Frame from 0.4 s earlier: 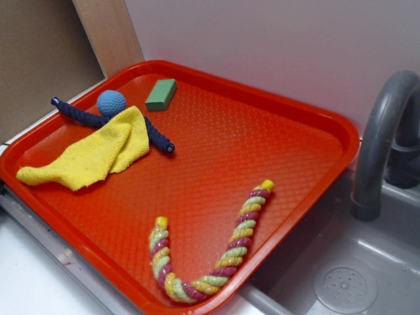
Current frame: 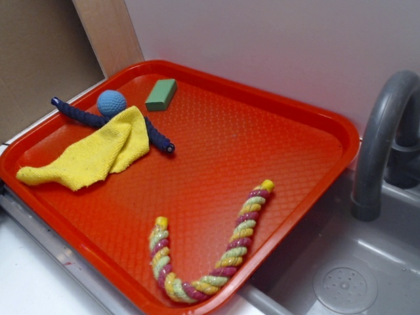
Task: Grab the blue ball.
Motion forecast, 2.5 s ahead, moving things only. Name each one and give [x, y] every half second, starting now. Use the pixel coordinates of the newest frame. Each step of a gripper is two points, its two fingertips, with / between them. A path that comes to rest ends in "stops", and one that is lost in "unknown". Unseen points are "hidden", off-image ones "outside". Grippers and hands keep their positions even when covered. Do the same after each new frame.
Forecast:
blue dimpled ball: [112, 104] [112, 104] [112, 104] [112, 104] [108, 99] [104, 94]
robot's right gripper: outside outside/[4, 22] [44, 53]/[82, 49] [93, 94]/[129, 94] [102, 112]/[132, 115] [99, 90]/[121, 93]

